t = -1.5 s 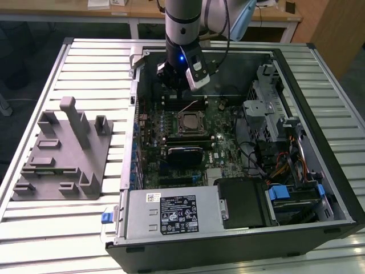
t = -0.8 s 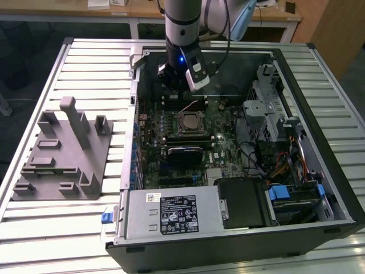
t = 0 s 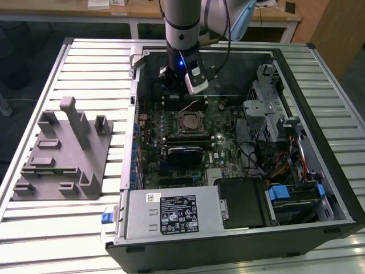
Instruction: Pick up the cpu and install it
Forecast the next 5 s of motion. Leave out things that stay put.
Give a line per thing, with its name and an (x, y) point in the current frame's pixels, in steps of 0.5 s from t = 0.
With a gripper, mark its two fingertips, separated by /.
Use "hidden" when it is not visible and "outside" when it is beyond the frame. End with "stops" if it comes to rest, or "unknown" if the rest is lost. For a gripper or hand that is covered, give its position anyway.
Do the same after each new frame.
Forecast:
black robot gripper: (180, 101)/(182, 100) (182, 102)/(185, 102) (184, 104)/(187, 103) (187, 105)/(190, 104) (188, 106)/(191, 106) stops

